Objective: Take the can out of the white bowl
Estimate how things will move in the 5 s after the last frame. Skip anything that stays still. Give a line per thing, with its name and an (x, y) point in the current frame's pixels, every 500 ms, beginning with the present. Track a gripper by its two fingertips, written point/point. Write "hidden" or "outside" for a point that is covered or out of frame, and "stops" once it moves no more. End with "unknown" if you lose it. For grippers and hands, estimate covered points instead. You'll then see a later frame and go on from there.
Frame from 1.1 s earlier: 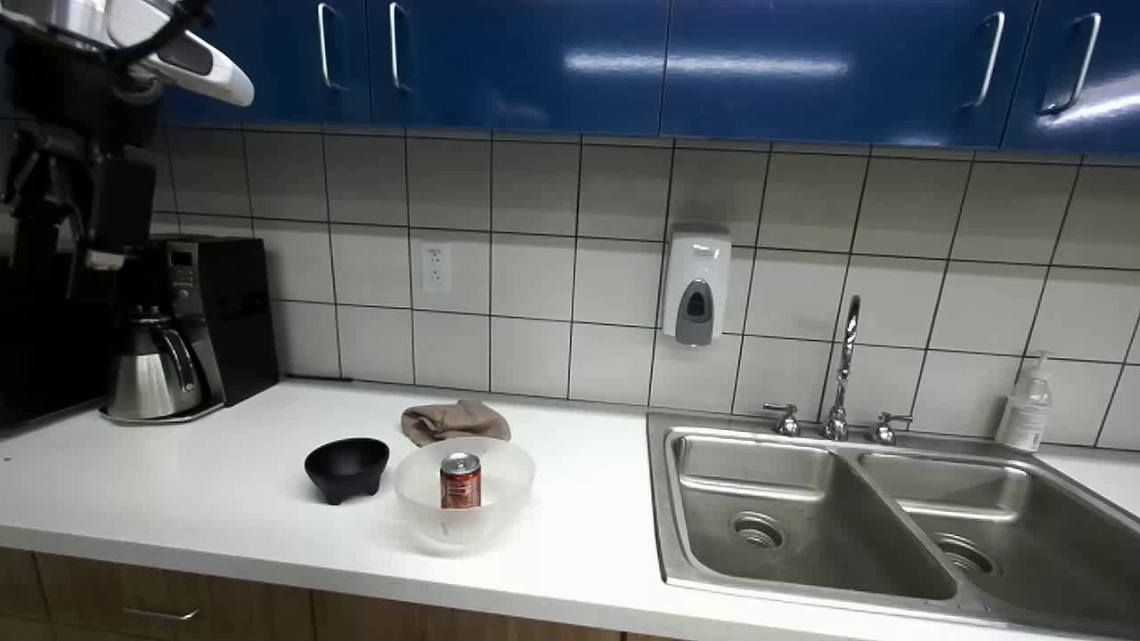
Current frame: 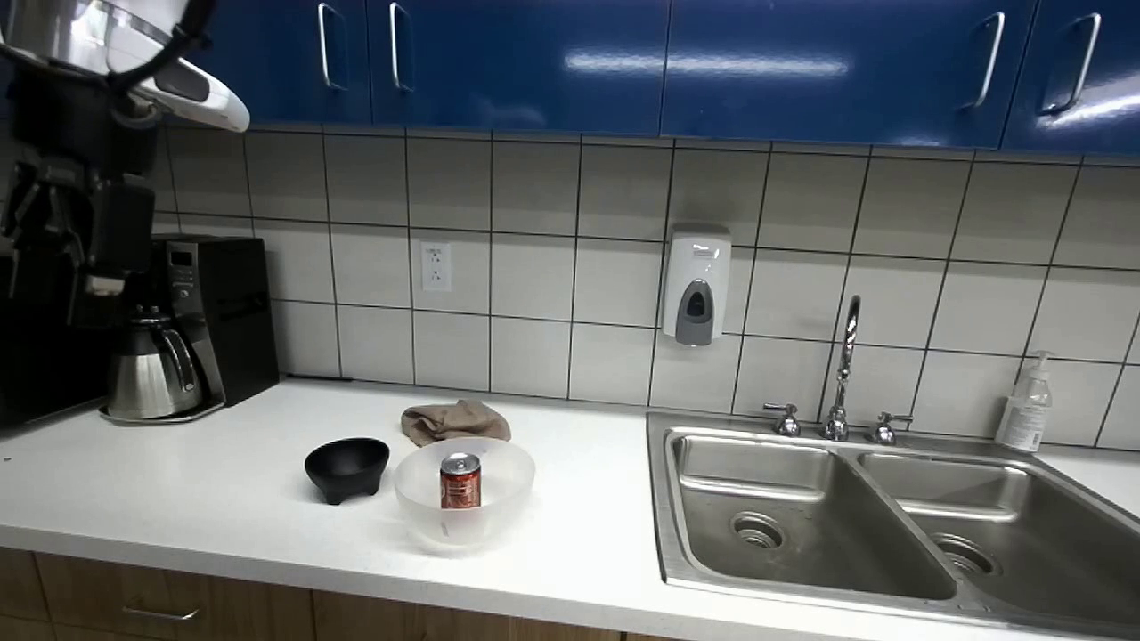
red soda can: (461, 495) (461, 495) (461, 495) (461, 495) (461, 495) (461, 495) (461, 495) (461, 495) (461, 494) (459, 481) (455, 429)
gripper: (99, 325)/(37, 301) (177, 371)/(123, 351) (283, 417)/(239, 400) (377, 458)/(339, 440) (436, 478)/(404, 457) (469, 476)/(439, 455) (475, 477)/(447, 457) (471, 480)/(445, 460) (470, 491)/(445, 472) (463, 481)/(446, 467) (460, 424)/(442, 412)

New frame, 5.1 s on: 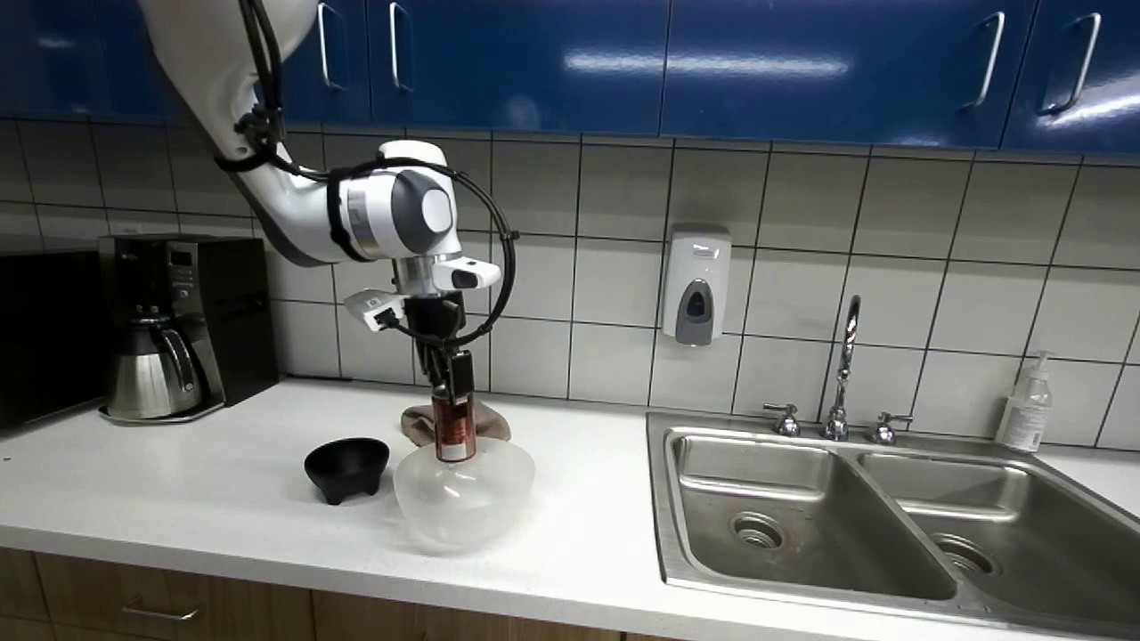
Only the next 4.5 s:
red soda can: (454, 422) (496, 410) (554, 425) (590, 460) (598, 501) (592, 507) (588, 511) stops
gripper: (461, 418)/(443, 406) (502, 403)/(484, 393) (564, 416)/(545, 405) (600, 457)/(580, 444) (604, 498)/(587, 482) (599, 502)/(583, 484) (594, 510)/(578, 490) (599, 511)/(574, 483) (589, 481)/(562, 456) (532, 467)/(500, 444)

